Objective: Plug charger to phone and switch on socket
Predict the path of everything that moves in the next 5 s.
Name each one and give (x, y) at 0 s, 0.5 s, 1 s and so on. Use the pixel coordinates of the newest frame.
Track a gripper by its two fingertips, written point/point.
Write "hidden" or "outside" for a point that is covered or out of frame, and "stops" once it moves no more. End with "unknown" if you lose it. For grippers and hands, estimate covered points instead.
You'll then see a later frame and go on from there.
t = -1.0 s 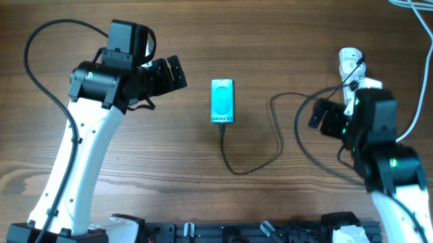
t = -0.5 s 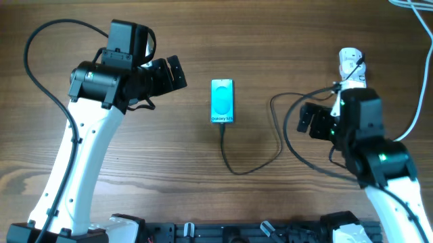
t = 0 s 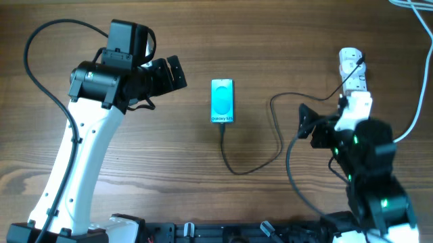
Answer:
robot's left gripper: (147, 87)/(182, 75) (147, 87)/(182, 75) (147, 87)/(182, 75) (147, 87)/(182, 75) (147, 87)/(182, 75) (147, 87)/(182, 75) (140, 126)/(175, 116) (139, 128)/(174, 134) (139, 126)/(173, 135) (127, 127)/(161, 132) (114, 129)/(150, 129)
robot's right gripper: (301, 106)/(338, 107) (307, 124)/(348, 116) (307, 125)/(347, 118) (314, 124)/(353, 122) stops

